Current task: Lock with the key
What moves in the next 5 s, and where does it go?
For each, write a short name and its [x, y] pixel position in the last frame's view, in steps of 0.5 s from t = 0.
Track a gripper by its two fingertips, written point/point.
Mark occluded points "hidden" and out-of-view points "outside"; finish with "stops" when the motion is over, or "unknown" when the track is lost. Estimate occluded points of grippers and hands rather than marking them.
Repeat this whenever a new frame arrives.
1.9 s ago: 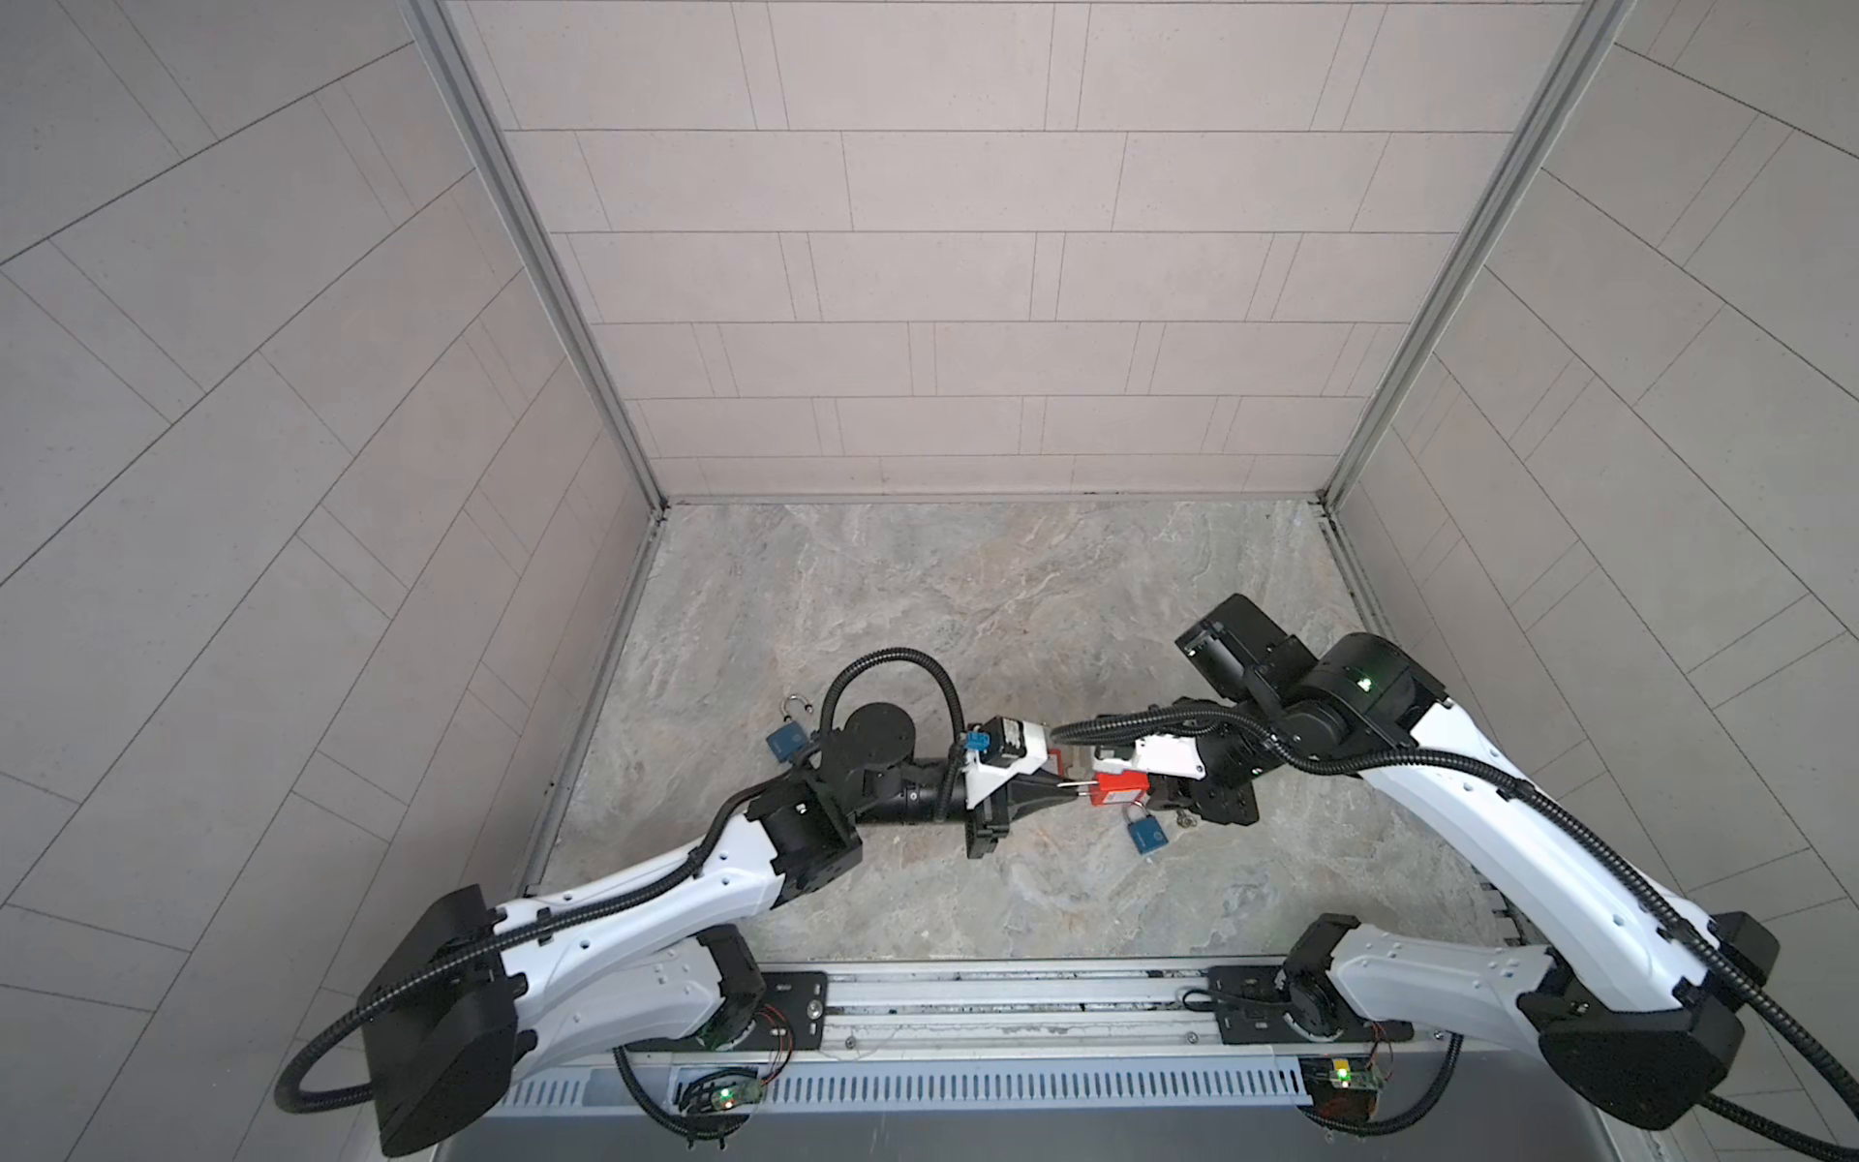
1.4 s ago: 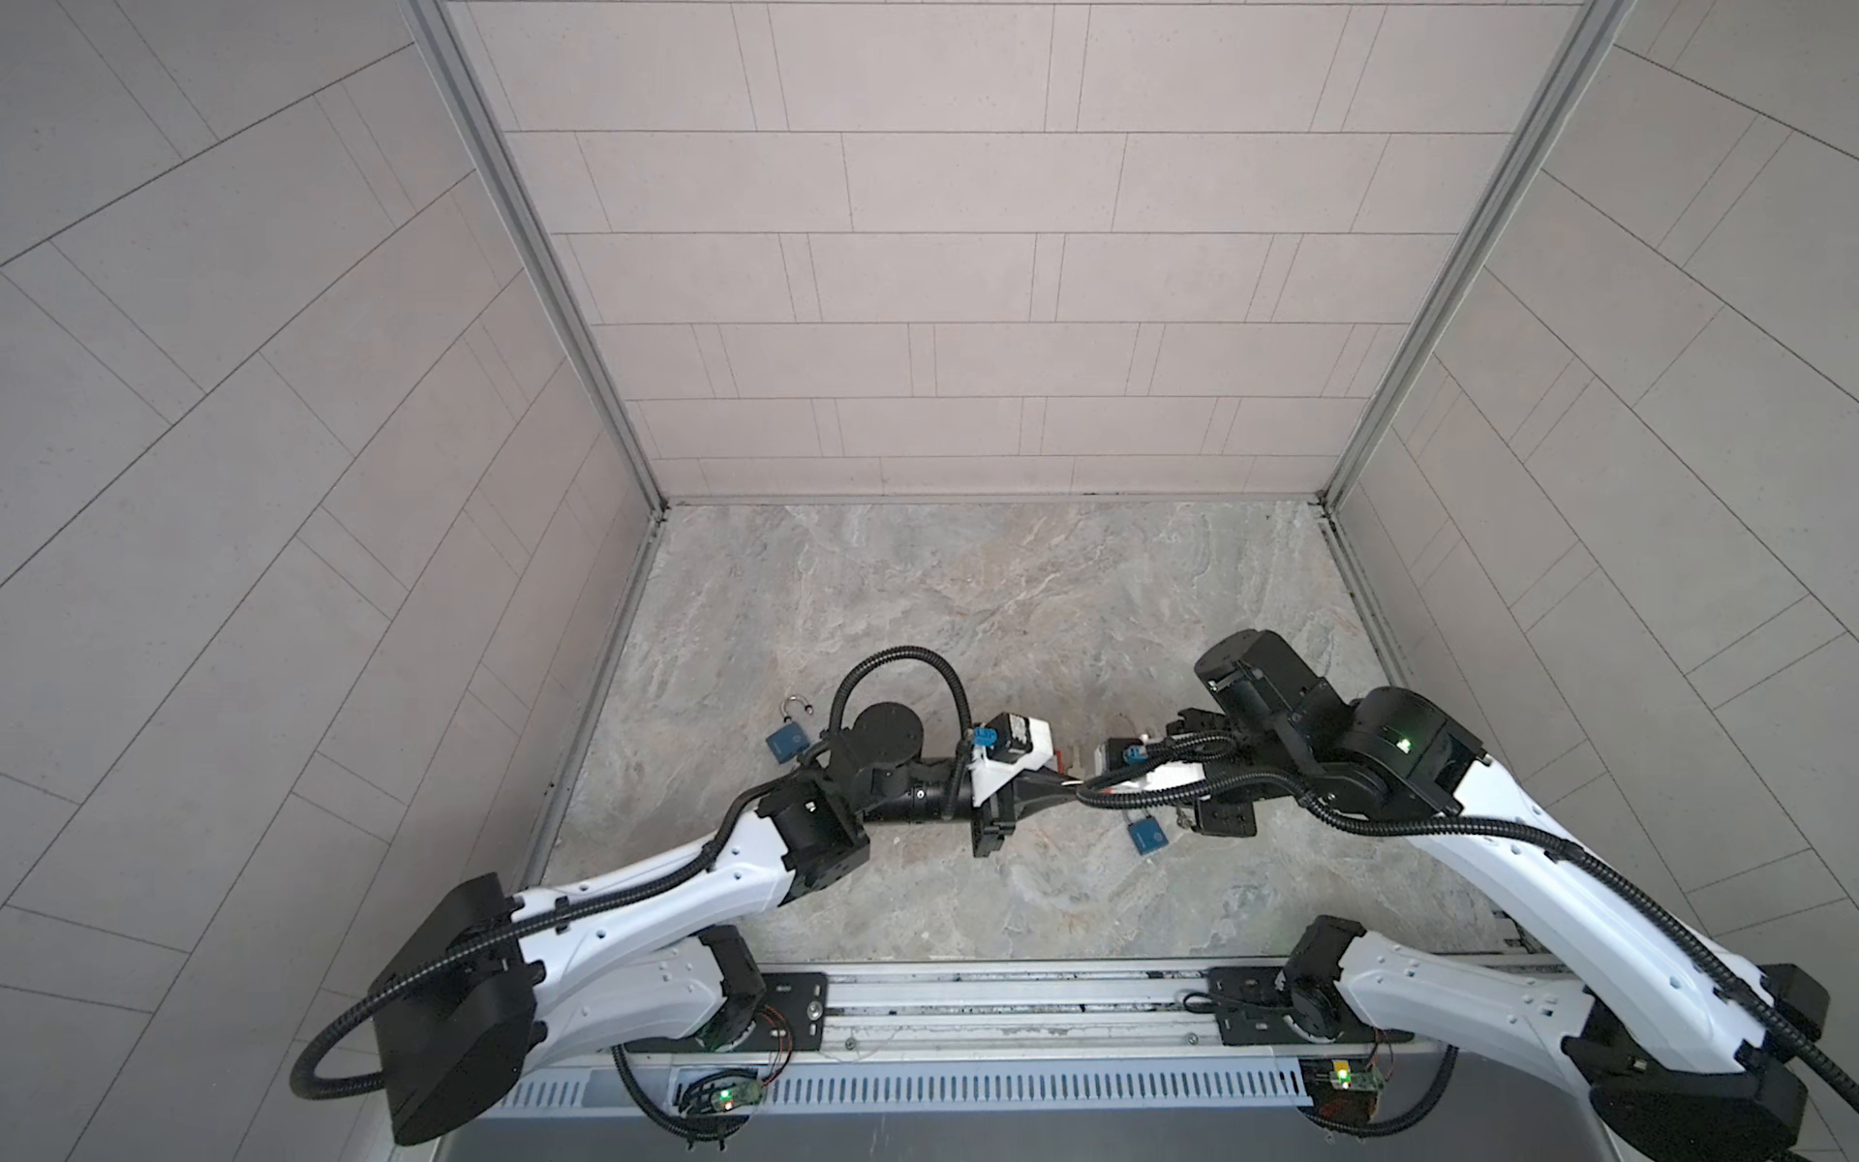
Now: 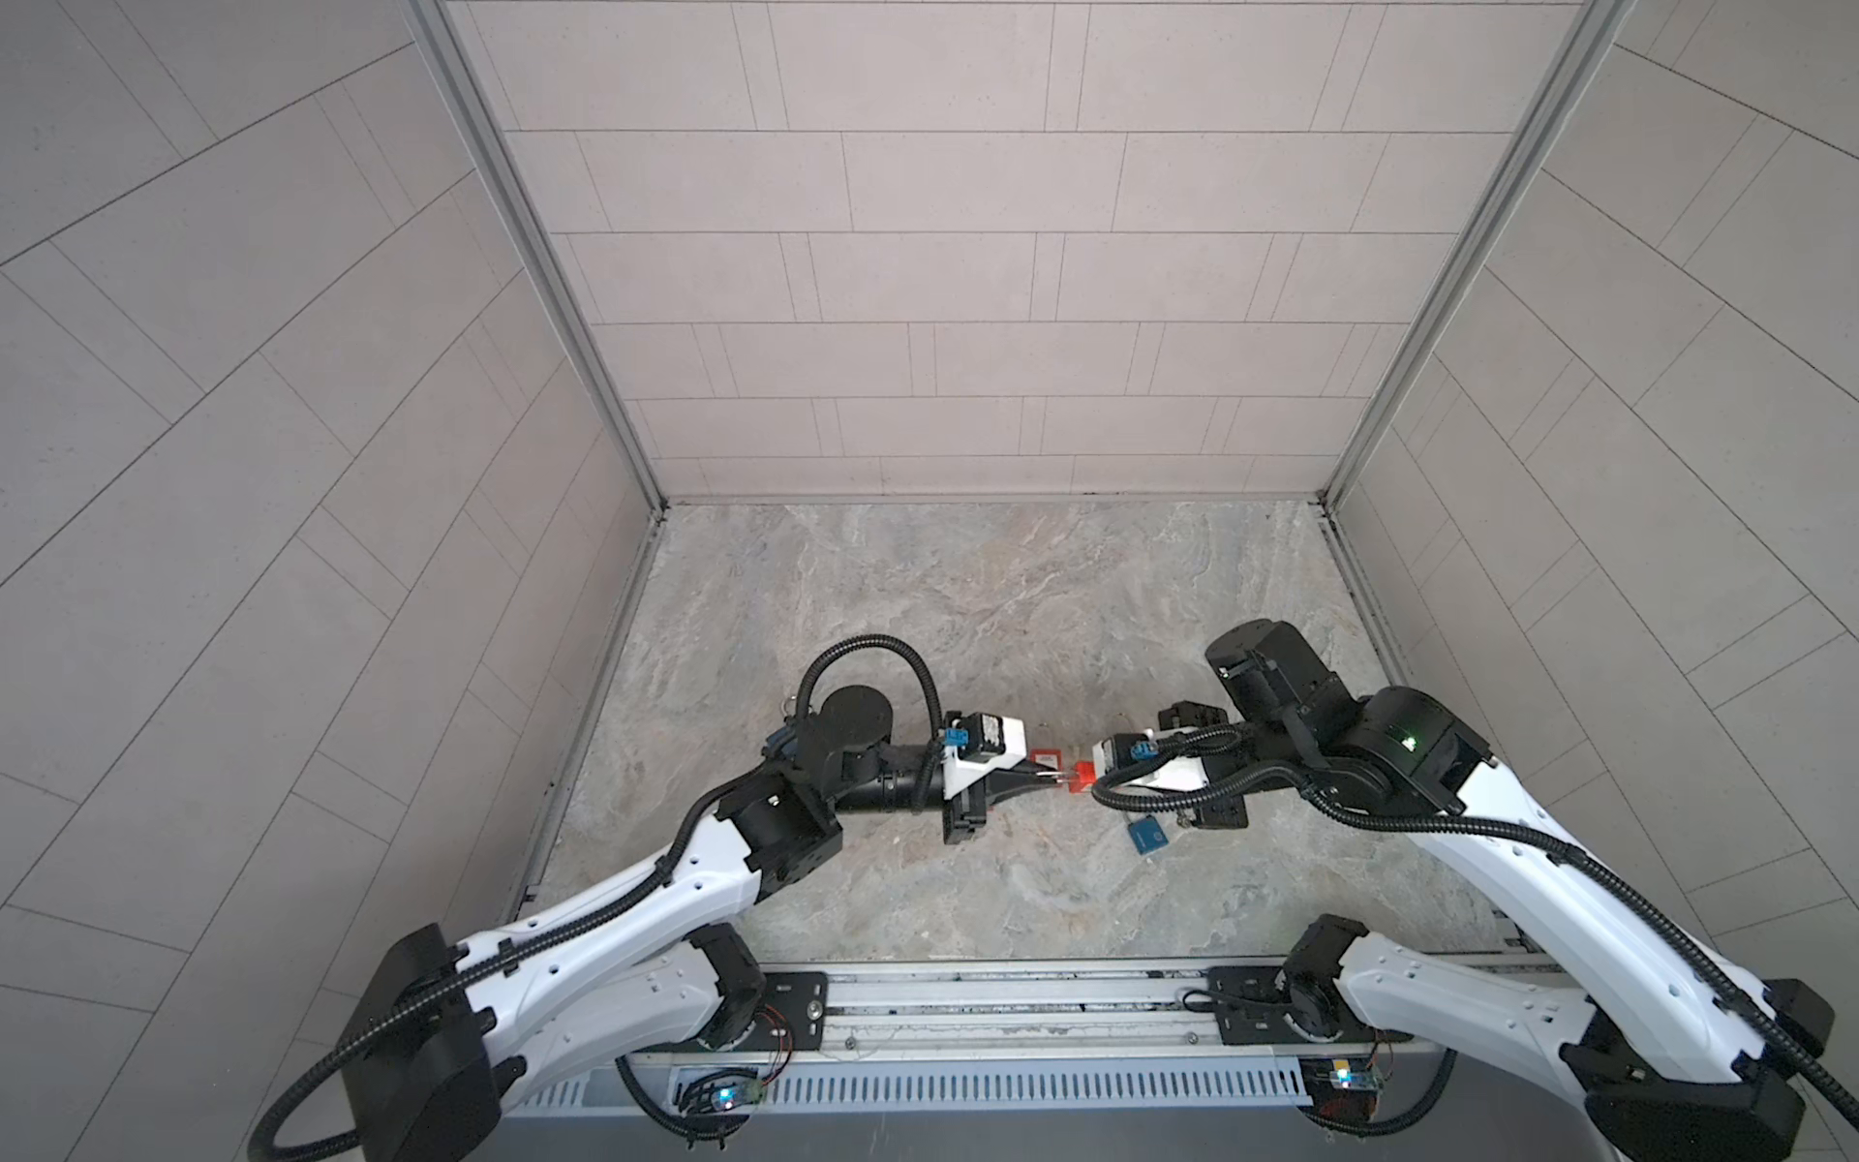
red padlock: [1086, 776] [1085, 779] [1072, 778] [1057, 776] [1064, 810] [1069, 847] stops
left gripper: [1057, 773]/[1057, 781] [1055, 776]/[1055, 785] [1041, 774]/[1041, 783] [1030, 767]/[1028, 776] [1045, 792]/[1038, 799] [1060, 824]/[1051, 827] [1066, 825]/[1058, 828] [1075, 820]/[1064, 823] [1077, 780]/[1056, 788] [1019, 707]/[986, 741] [949, 705]/[909, 770]
right gripper: [1110, 770]/[1110, 787] [1110, 773]/[1110, 787] [1123, 778]/[1123, 789] [1164, 769]/[1164, 781] [1180, 736]/[1180, 748] [1193, 735]/[1193, 747] [1188, 768]/[1188, 779] [1179, 801]/[1179, 812] [1158, 834]/[1159, 845] [1122, 842]/[1126, 852] [1087, 837]/[1095, 848]

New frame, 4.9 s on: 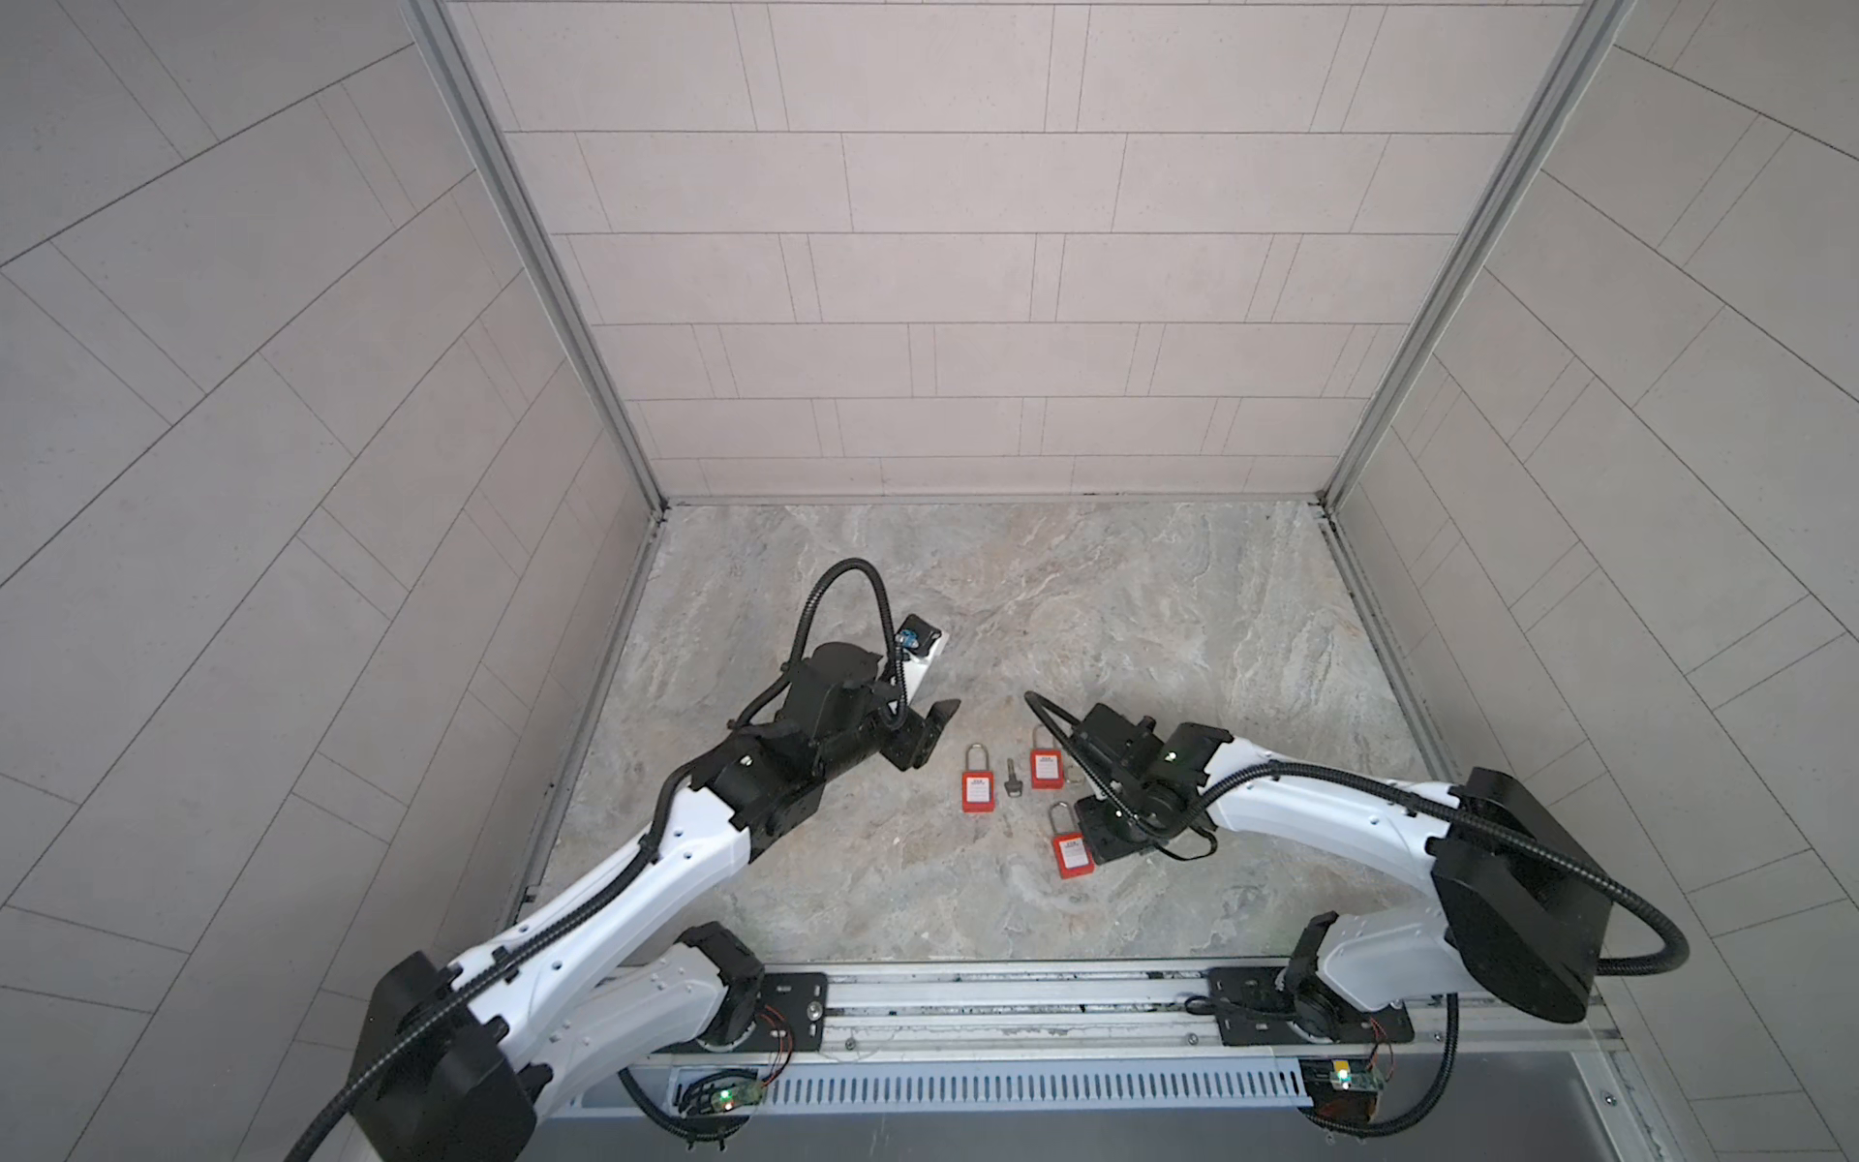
blue padlock: hidden hidden hidden [790, 738] [793, 744] [795, 751] [805, 752] hidden hidden [851, 724] [856, 729]
left gripper: [956, 703]/[918, 761] [915, 697]/[886, 759] [871, 686]/[858, 740] [828, 674]/[831, 720] [825, 699]/[812, 736] [823, 724]/[794, 752] [832, 734]/[812, 761] [865, 718]/[865, 748] [869, 702]/[868, 736] [850, 687]/[847, 716] [869, 693]/[865, 721]
right gripper: [1089, 840]/[1095, 848] [1096, 817]/[1108, 837] [1108, 791]/[1125, 822] [1121, 764]/[1142, 808] [1105, 749]/[1128, 796] [1090, 735]/[1115, 784] [1058, 753]/[1094, 798] [1010, 753]/[1043, 792] [978, 743]/[993, 787] [965, 743]/[982, 790] [978, 752]/[996, 799]

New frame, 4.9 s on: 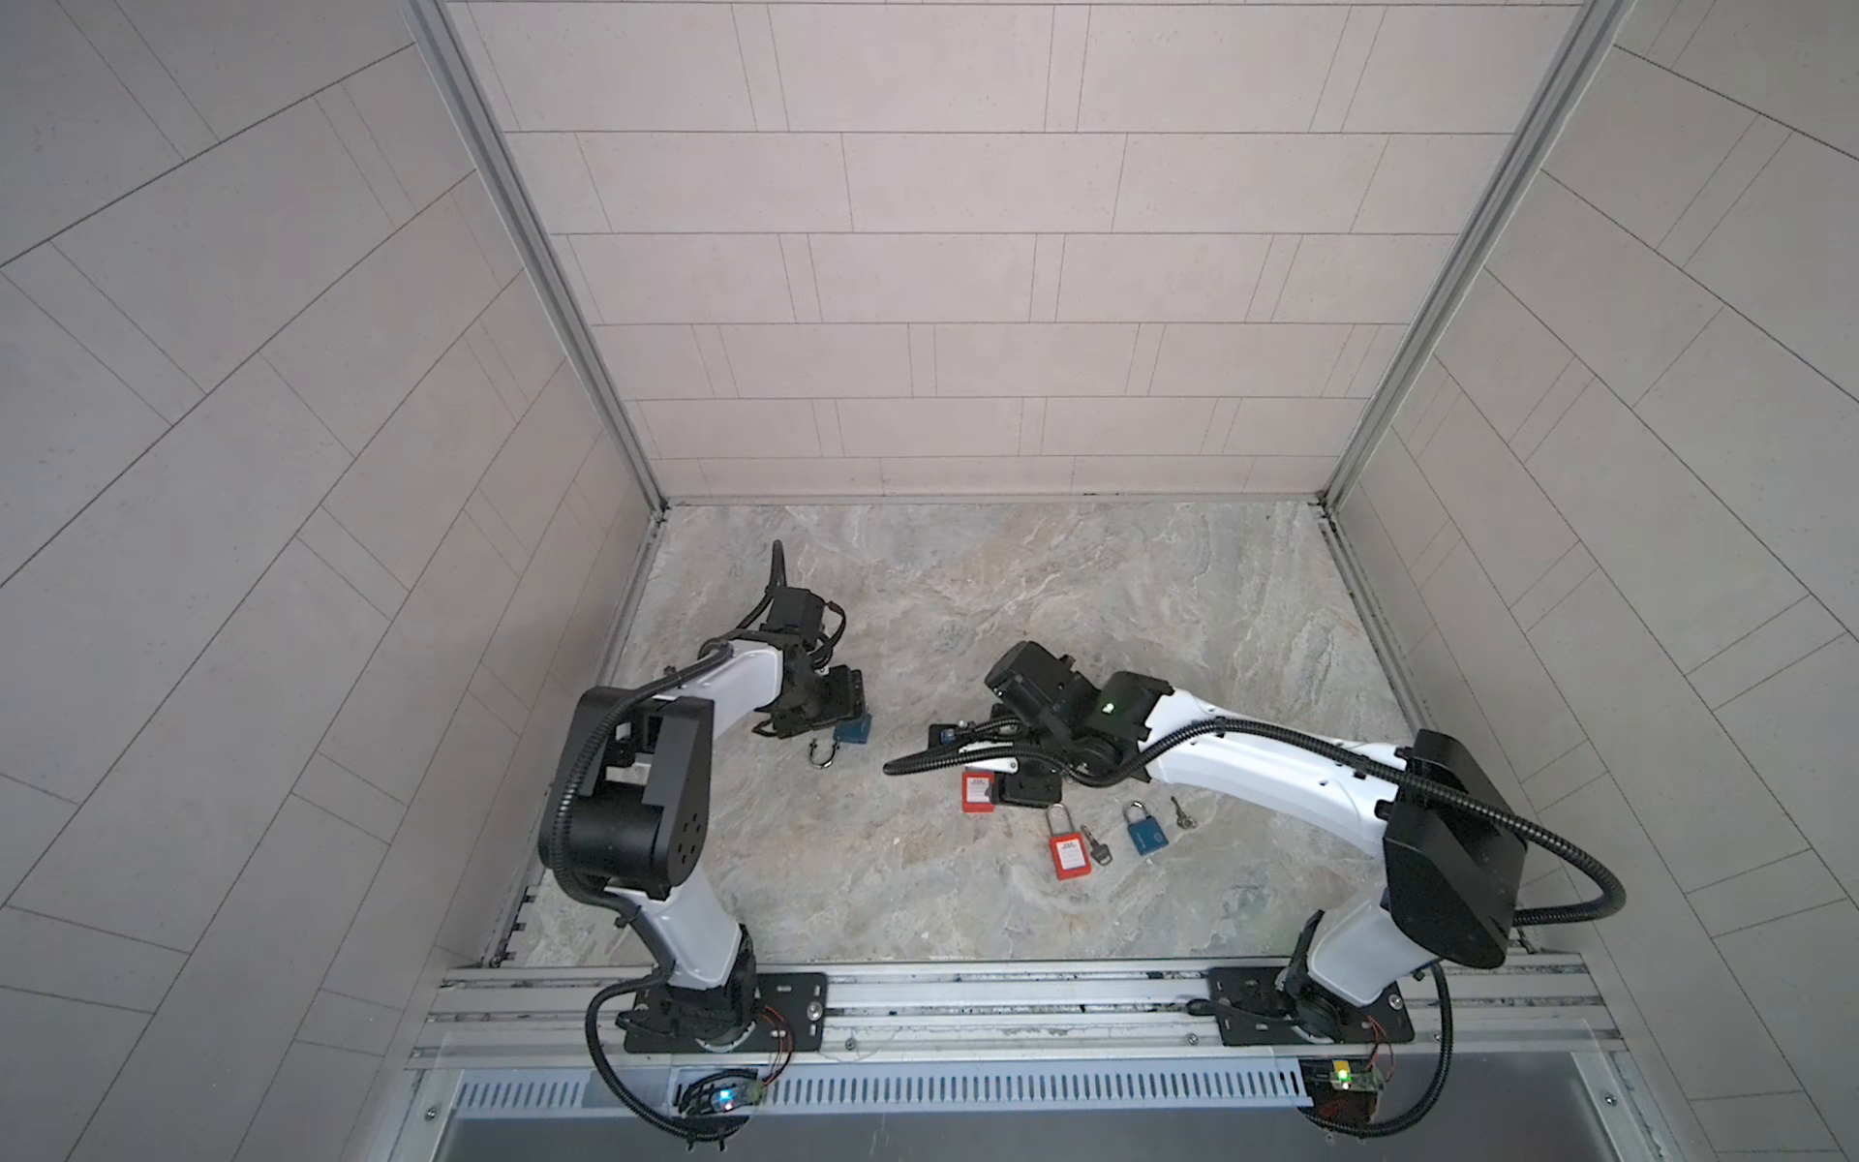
blue padlock: [851, 726] [874, 741] hidden [874, 747] [874, 755] hidden hidden [960, 716] [1011, 712] stops
key for blue padlock: [822, 752] [840, 744] hidden [831, 744] [828, 755] [822, 747] [874, 737] [925, 727] [973, 718] hidden hidden
left gripper: [860, 694]/[854, 720] [906, 688]/[909, 723] [780, 640]/[800, 677] [744, 648]/[770, 683] [747, 659]/[773, 694] [747, 665]/[773, 700] [773, 665]/[779, 703] [821, 676]/[818, 717] [927, 715]/[947, 758] [967, 712]/[973, 738] [979, 729]/[982, 744]
right gripper: [979, 752]/[996, 799] [976, 752]/[993, 799] [913, 745]/[926, 784] [874, 729]/[886, 767] [877, 741]/[889, 779] [863, 744]/[869, 776] [911, 722]/[919, 754] [961, 705]/[970, 737] [1014, 703]/[1022, 735] stops

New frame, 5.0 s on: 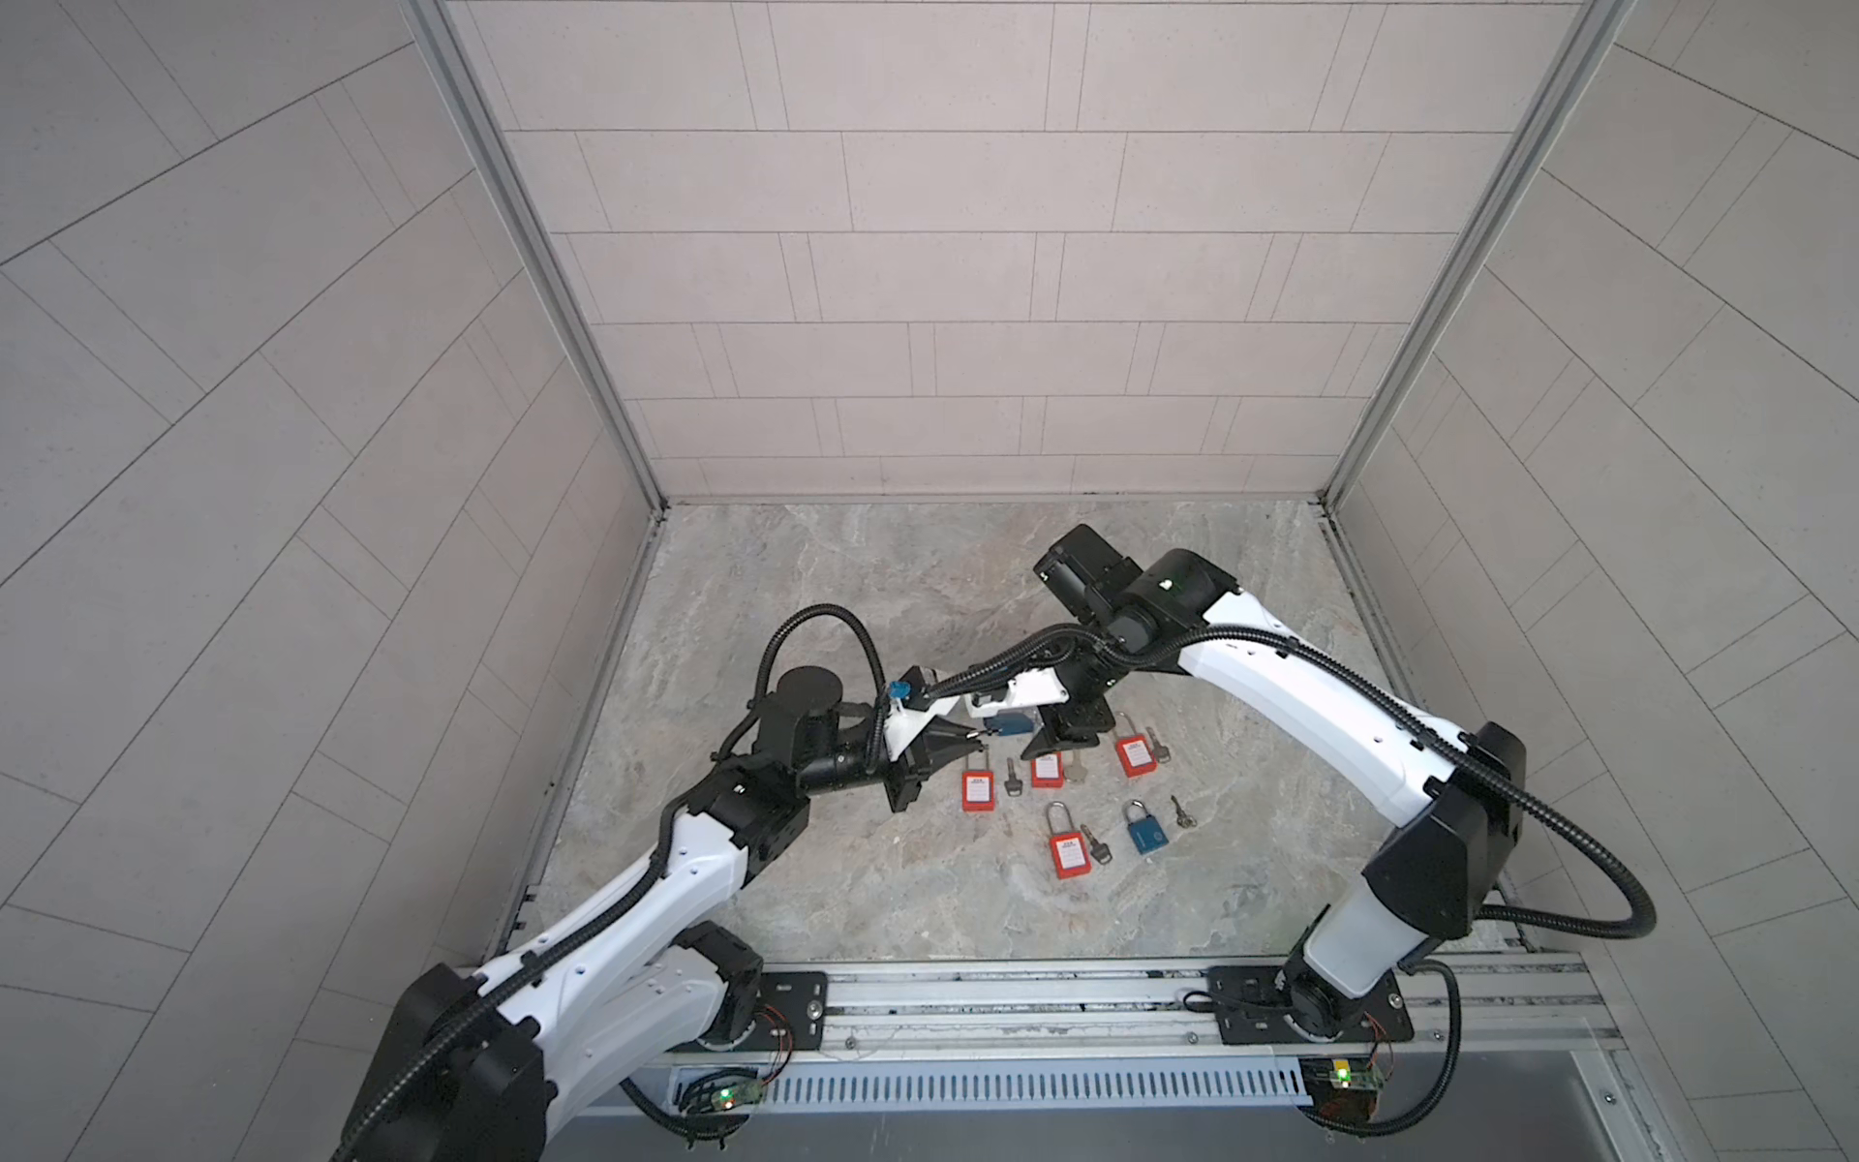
blue padlock: [1005, 723] [1016, 734] [1024, 737] [1036, 736] [1046, 736] [1049, 740] [1044, 745] [1043, 747] [1045, 754] stops
left gripper: [979, 729]/[982, 744] [991, 737]/[991, 746] [1001, 740]/[1001, 749] [1013, 737]/[1013, 747] [1024, 736]/[1024, 747] [1028, 739]/[1028, 748] [1021, 740]/[1021, 752] [1019, 743]/[1019, 755] [1024, 753]/[1024, 762] stops
right gripper: [1019, 715]/[1025, 749] [1032, 723]/[1036, 761] [1033, 723]/[1037, 754] [1047, 723]/[1051, 751] [1057, 725]/[1061, 752] [1066, 726]/[1069, 759] [1081, 724]/[1083, 768] [1074, 726]/[1077, 763] [1074, 736]/[1075, 754] [1078, 751]/[1078, 766] [1080, 757]/[1080, 772]

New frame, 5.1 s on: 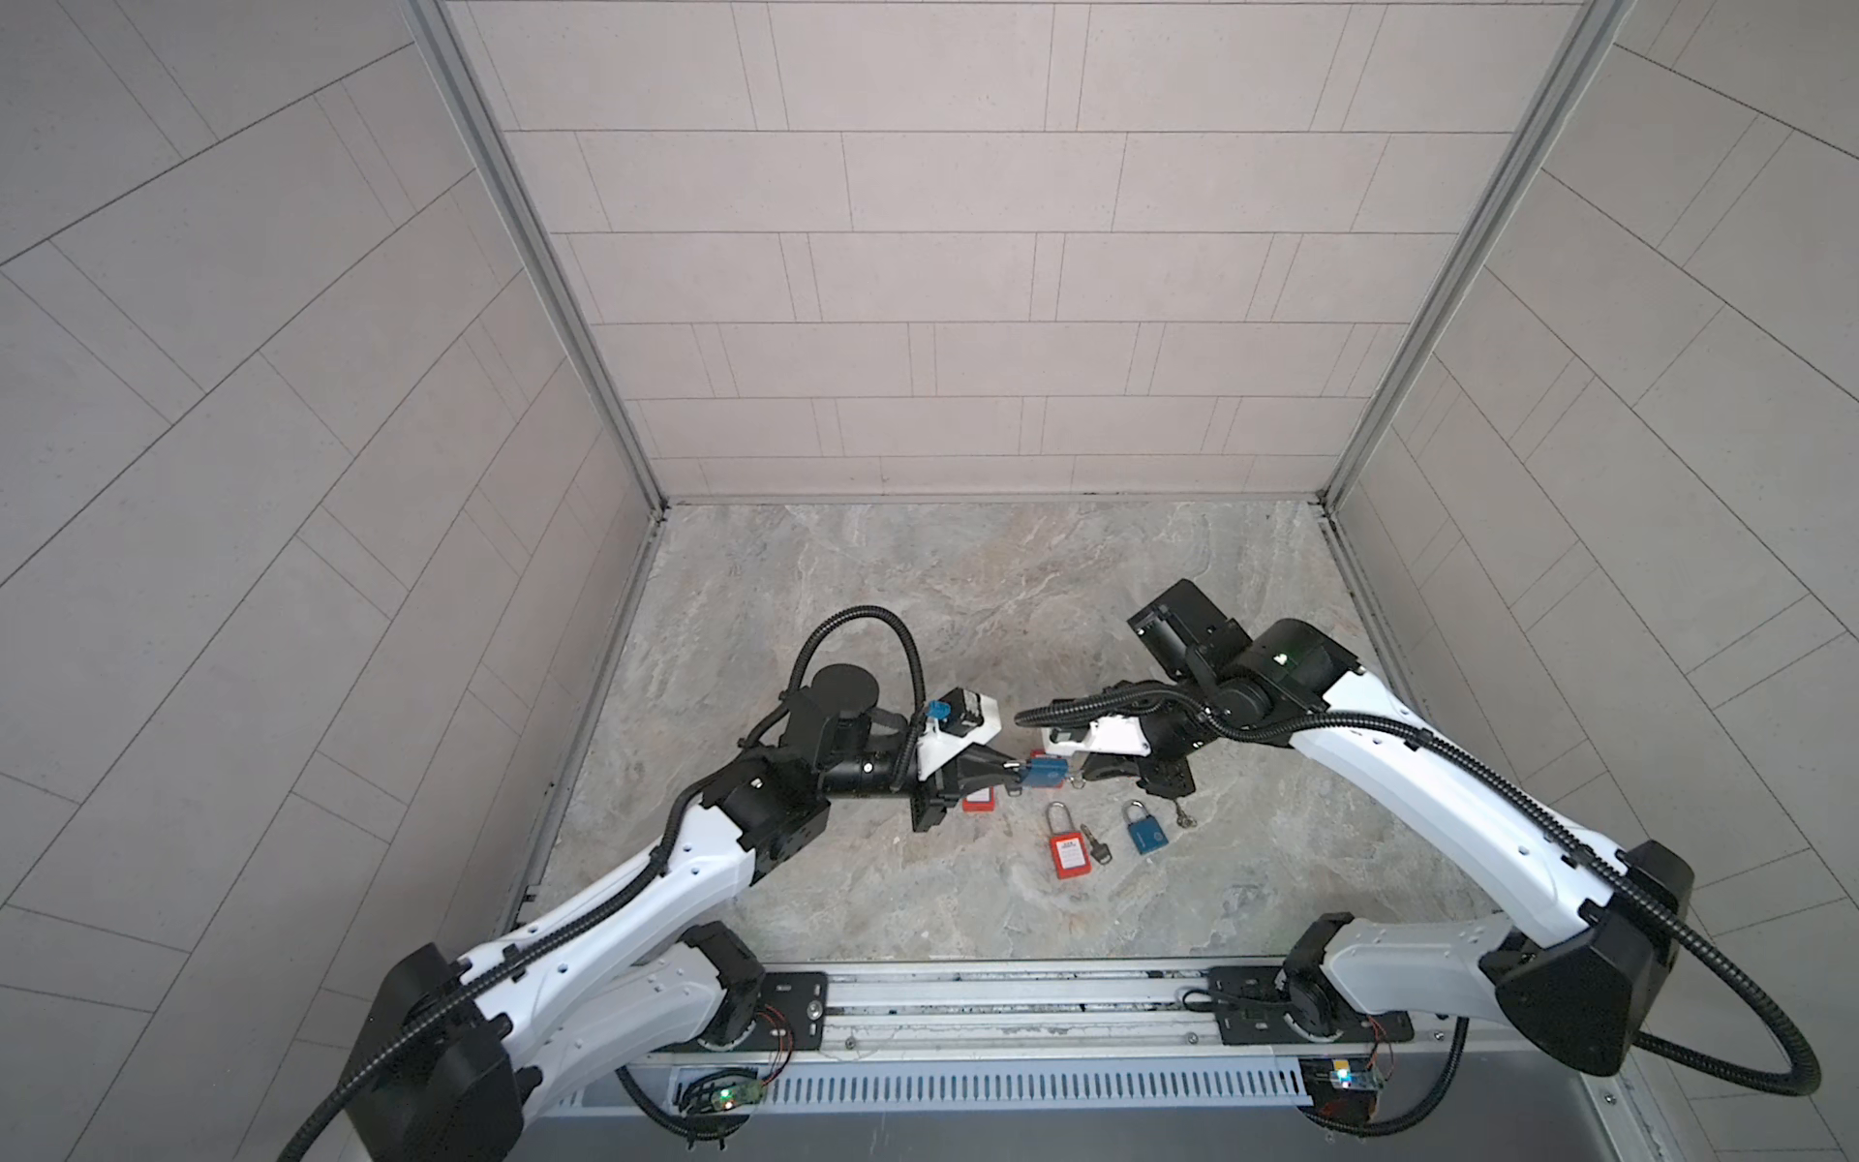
blue padlock: [1043, 770] [1002, 784] [973, 860] [975, 861] [974, 844] [973, 832] [975, 849] stops
left gripper: [1022, 767]/[1022, 776] [985, 773]/[979, 784] [964, 842]/[956, 848] [973, 847]/[961, 853] [973, 838]/[961, 844] [973, 834]/[962, 840] [978, 840]/[966, 845] [977, 830]/[963, 835] [954, 753]/[928, 769] [924, 723]/[893, 755] [857, 697]/[848, 758]
right gripper: [1081, 758]/[1081, 773] [1089, 770]/[1089, 781] [1089, 779]/[1095, 790] [1073, 796]/[1079, 807] [1058, 807]/[1064, 819] [1046, 816]/[1052, 828] [1051, 818]/[1056, 830] [1050, 822]/[1056, 833] [1027, 834]/[1033, 846] [1025, 824]/[1036, 844] [1116, 742]/[1135, 793]

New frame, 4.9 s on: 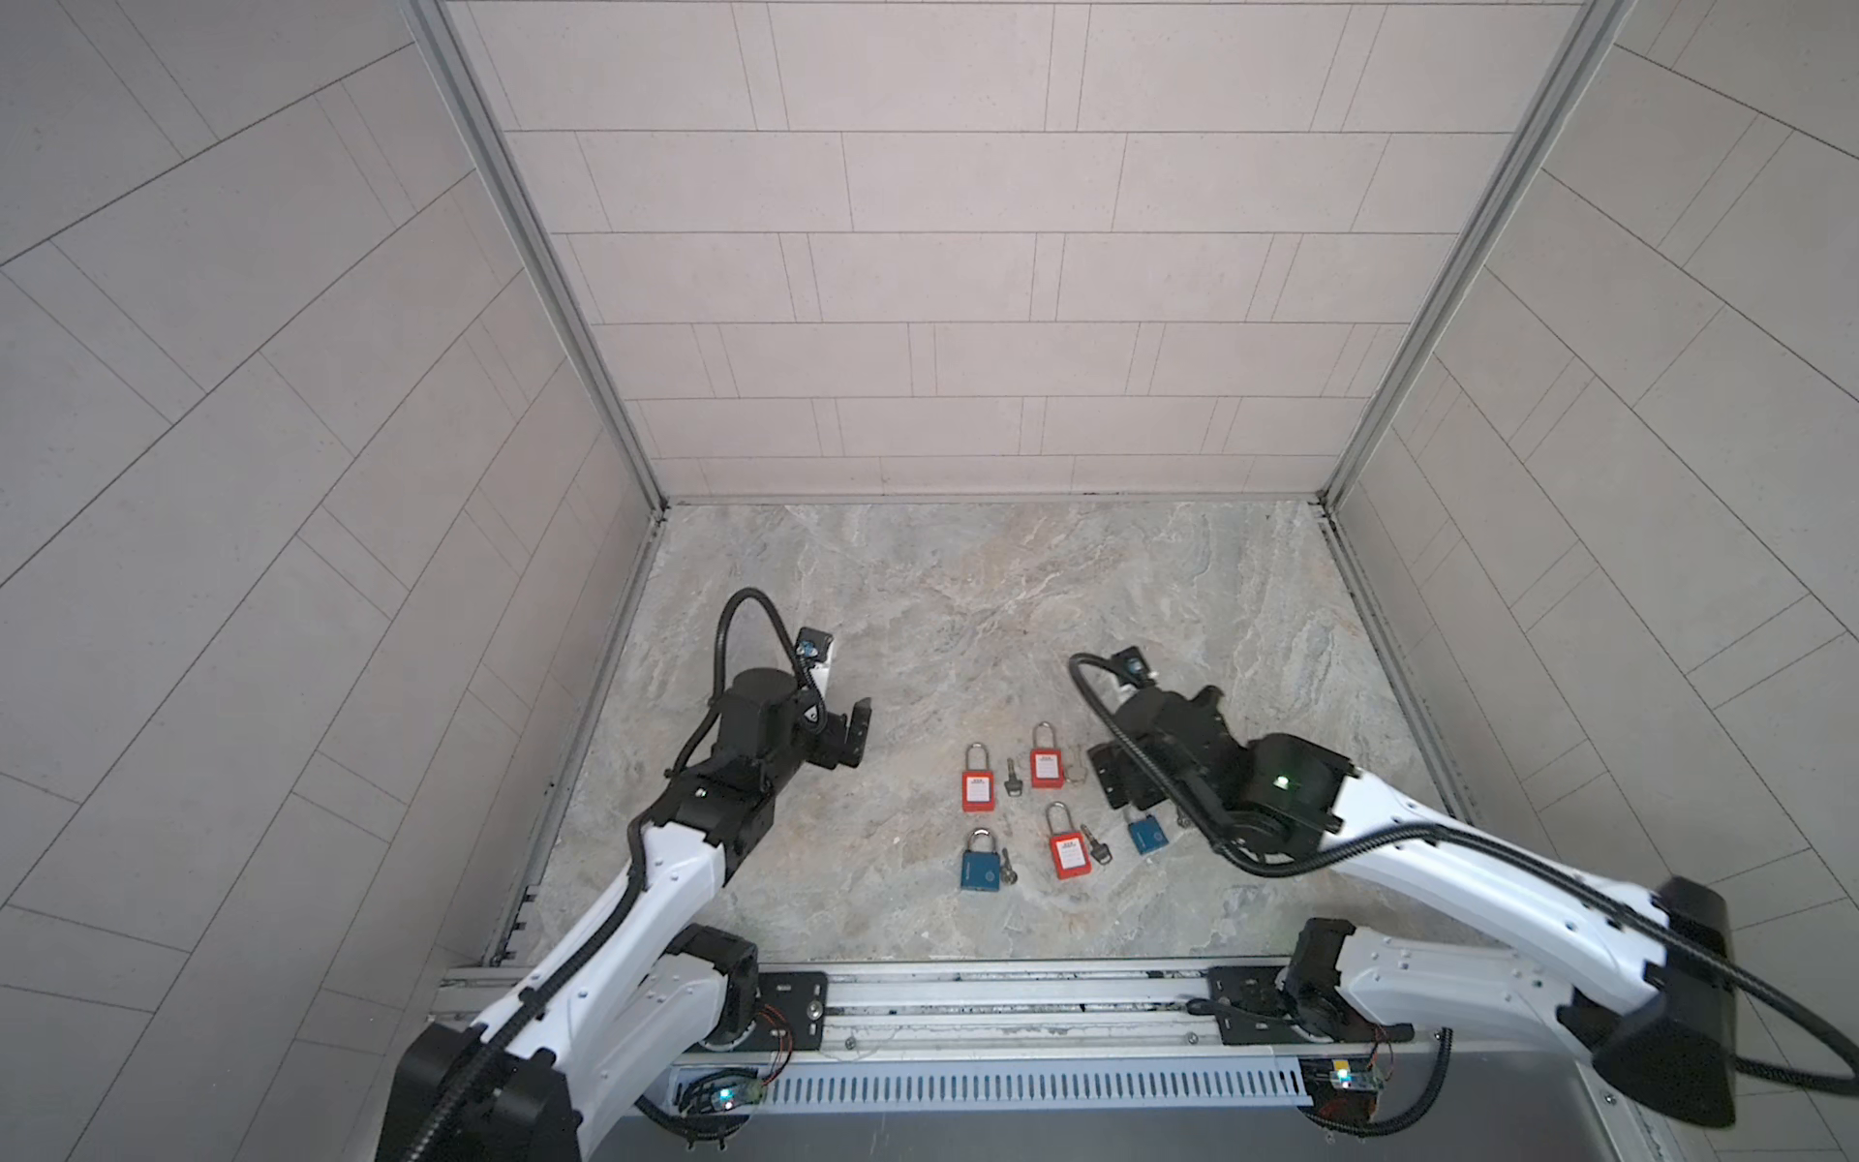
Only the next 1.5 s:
left gripper: [866, 700]/[854, 764] [825, 683]/[822, 735] [817, 656]/[818, 708] [812, 645]/[815, 697]
right gripper: [1092, 752]/[1115, 805] [1211, 700]/[1211, 747] [1193, 669]/[1193, 715] [1187, 664]/[1187, 710]

